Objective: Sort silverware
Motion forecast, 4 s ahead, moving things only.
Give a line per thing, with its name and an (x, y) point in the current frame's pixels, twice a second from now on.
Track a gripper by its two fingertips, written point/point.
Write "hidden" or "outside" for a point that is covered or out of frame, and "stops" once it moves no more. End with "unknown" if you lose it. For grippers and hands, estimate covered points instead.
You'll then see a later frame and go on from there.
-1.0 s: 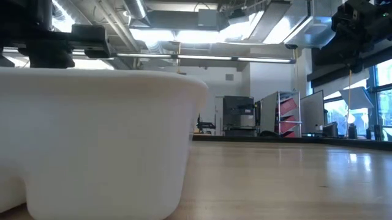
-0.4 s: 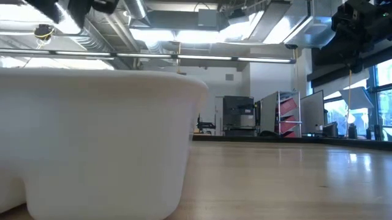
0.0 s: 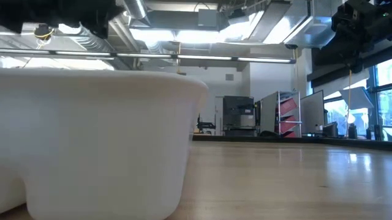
left gripper: (124, 9)/(105, 38) (119, 31)/(92, 55) (114, 49)/(84, 69) (112, 53)/(81, 72) (111, 56)/(79, 74) (110, 60)/(78, 79) (108, 49)/(76, 70) (108, 53)/(76, 73) (108, 58)/(77, 76)
right gripper: (316, 63)/(355, 72) (316, 63)/(355, 72) (319, 74)/(364, 80) (330, 98)/(372, 101) (339, 119)/(377, 120) stops

